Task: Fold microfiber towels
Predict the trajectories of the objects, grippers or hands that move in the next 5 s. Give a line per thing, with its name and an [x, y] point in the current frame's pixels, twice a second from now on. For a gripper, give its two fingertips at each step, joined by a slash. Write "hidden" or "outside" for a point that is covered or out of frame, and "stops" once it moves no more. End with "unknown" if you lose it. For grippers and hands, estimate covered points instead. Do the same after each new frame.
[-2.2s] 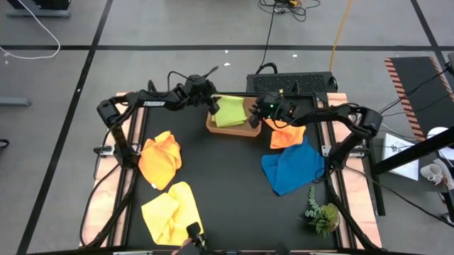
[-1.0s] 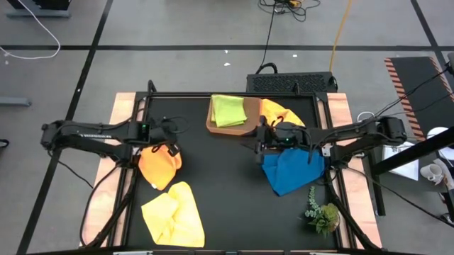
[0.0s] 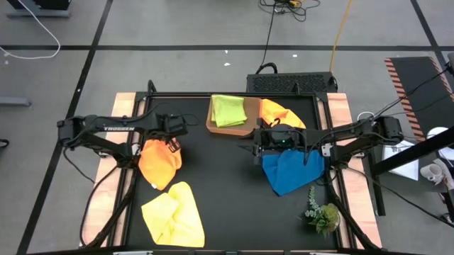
orange microfiber towel: [160, 160] [195, 150] [205, 170] [203, 187] [204, 187] [205, 186] [214, 157] [223, 171] stops
robot's left gripper: [170, 133]/[170, 133] [199, 126]/[199, 127] [193, 159]/[193, 160] [191, 173]/[191, 173] [192, 175]/[192, 175] [193, 171]/[193, 172] [192, 149]/[192, 149] [200, 170]/[200, 170] [198, 175]/[198, 175] stops
robot's right gripper: [238, 145]/[239, 138] [237, 148]/[237, 141] [236, 152]/[237, 145] [229, 166]/[228, 159] [222, 177]/[221, 172] [224, 175]/[224, 175] [247, 144]/[247, 144] [256, 174]/[256, 174] [255, 181]/[254, 173] [252, 176]/[252, 168] [250, 175]/[250, 167]

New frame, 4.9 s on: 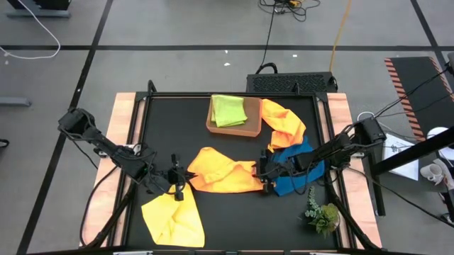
robot's right gripper: [251, 175]/[251, 167] [246, 175]/[246, 167] [247, 173]/[247, 165] [246, 173]/[247, 165] [248, 174]/[248, 166] [249, 173]/[249, 168] [250, 167]/[250, 167] [250, 161]/[250, 160] [251, 165]/[251, 165] stops

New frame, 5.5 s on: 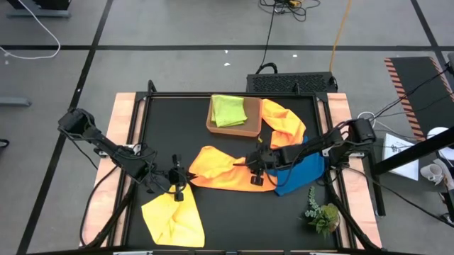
orange microfiber towel: [230, 171] [230, 171] [230, 171] [230, 171] [230, 171] [230, 172] [230, 172] [228, 170] [227, 168] [228, 162] [227, 168]
robot's left gripper: [199, 177]/[199, 177] [199, 177]/[199, 177] [199, 177]/[199, 177] [199, 177]/[199, 177] [198, 177]/[199, 177] [200, 175]/[200, 175] [192, 176]/[192, 176] [185, 167]/[185, 167] [187, 149]/[187, 149] [197, 138]/[198, 138] [198, 157]/[198, 157]
robot's right gripper: [246, 167]/[247, 162] [250, 159]/[251, 156] [256, 165]/[255, 159] [252, 164]/[252, 155] [249, 166]/[248, 161] [248, 162]/[248, 162] [268, 174]/[268, 174] [268, 169]/[268, 169] [263, 145]/[263, 145] [264, 133]/[264, 133] [262, 159]/[262, 159]

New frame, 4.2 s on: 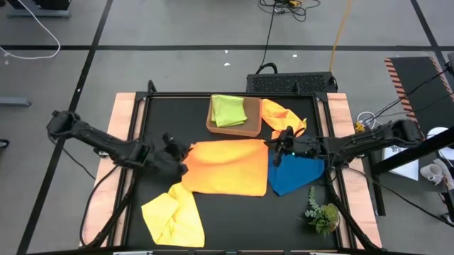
robot's left gripper: [194, 148]/[194, 148] [199, 141]/[199, 142] [195, 165]/[195, 165] [193, 175]/[193, 176] [193, 152]/[193, 152] [193, 145]/[193, 145] [192, 166]/[192, 166] [190, 172]/[190, 176] [185, 187]/[184, 192] [191, 167]/[191, 168] [193, 171]/[193, 172]
robot's right gripper: [263, 141]/[263, 141] [262, 140]/[262, 140] [264, 170]/[264, 170] [266, 180]/[266, 180] [264, 153]/[264, 153] [266, 145]/[266, 145] [269, 170]/[269, 170] [270, 183]/[269, 180] [272, 199]/[270, 194] [265, 175]/[264, 170] [258, 182]/[257, 178]

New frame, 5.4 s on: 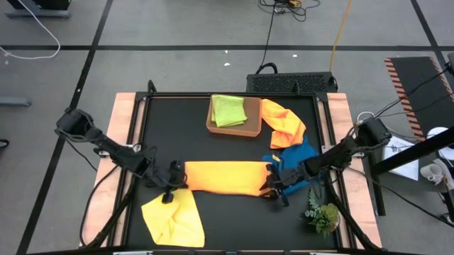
robot's left gripper: [188, 188]/[188, 189] [192, 191]/[191, 191] [198, 167]/[198, 173] [203, 162]/[203, 170] [229, 161]/[228, 169] [257, 160]/[255, 167] [263, 162]/[262, 169] [262, 169]/[262, 170] [260, 164]/[260, 164] [255, 161]/[255, 162] [254, 166]/[254, 166]
robot's right gripper: [261, 196]/[259, 192] [260, 196]/[258, 192] [260, 173]/[260, 167] [267, 172]/[268, 166] [264, 168]/[264, 168] [261, 166]/[261, 166] [261, 166]/[261, 166] [259, 165]/[259, 165] [261, 169]/[261, 164] [260, 169]/[259, 163] [254, 171]/[252, 162]

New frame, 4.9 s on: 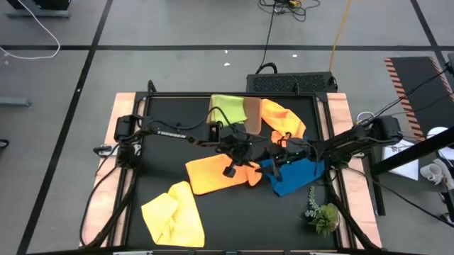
orange microfiber towel: [223, 174] [221, 173] [230, 175] [244, 192] [235, 184] [226, 176] [226, 157] [221, 161] [219, 164] stops
robot's left gripper: [254, 166]/[254, 166] [250, 162]/[250, 162] [248, 158]/[248, 158] [238, 193]/[238, 193] [234, 187]/[234, 188] [236, 148]/[235, 148] [236, 130]/[236, 131] [221, 139]/[221, 139] [215, 148]/[215, 148] [207, 166]/[206, 166] [213, 170]/[212, 175]
robot's right gripper: [254, 170]/[253, 161] [254, 170]/[254, 169] [264, 170]/[264, 170] [269, 199]/[269, 199] [263, 192]/[263, 192] [259, 164]/[259, 164] [258, 138]/[258, 138] [245, 150]/[245, 150] [239, 153]/[239, 153] [234, 173]/[234, 172] [233, 172]/[232, 167]

